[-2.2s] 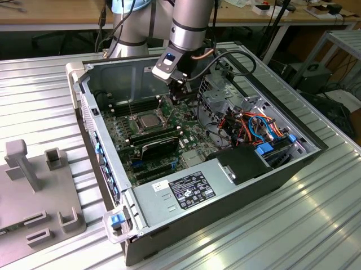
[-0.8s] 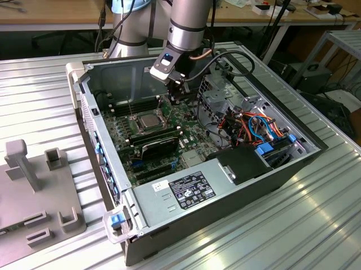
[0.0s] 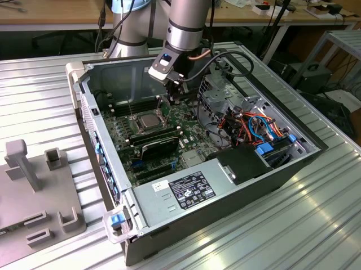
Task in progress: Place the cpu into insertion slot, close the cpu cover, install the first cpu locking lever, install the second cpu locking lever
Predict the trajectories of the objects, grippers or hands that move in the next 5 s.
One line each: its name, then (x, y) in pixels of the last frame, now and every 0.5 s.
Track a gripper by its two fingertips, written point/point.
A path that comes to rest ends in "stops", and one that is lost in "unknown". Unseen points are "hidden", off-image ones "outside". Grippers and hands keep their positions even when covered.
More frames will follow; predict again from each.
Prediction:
metal CPU socket cover: (164, 110) (163, 110) (163, 110) (163, 110) (162, 110) (160, 112) (153, 118) (149, 120) stops
gripper: (171, 103)/(171, 103) (170, 104)/(170, 103) (170, 104)/(170, 104) (169, 104)/(169, 104) (168, 104)/(168, 104) (168, 104)/(168, 104) (167, 104)/(167, 104) (166, 104)/(166, 104) (165, 105)/(165, 105) stops

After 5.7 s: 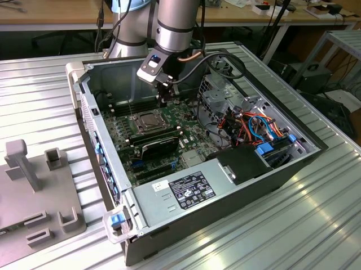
gripper: (163, 105)/(163, 105) (163, 105)/(163, 105) (162, 105)/(162, 105) (162, 105)/(162, 105) (162, 105)/(162, 105) (157, 110)/(157, 110) (144, 116)/(144, 116) (142, 119)/(142, 119) (142, 120)/(141, 120) (142, 117)/(142, 116) (149, 115)/(149, 115)

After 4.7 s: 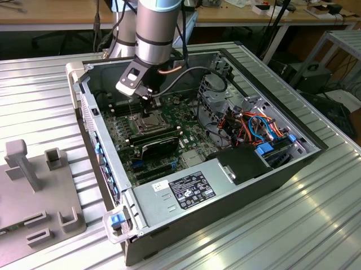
gripper: (144, 116)/(144, 116) (149, 115)/(149, 114) (150, 115)/(150, 114) (150, 115)/(150, 114) (150, 114)/(150, 114) (150, 111)/(150, 111) (150, 109)/(150, 109) (151, 106)/(151, 106) stops

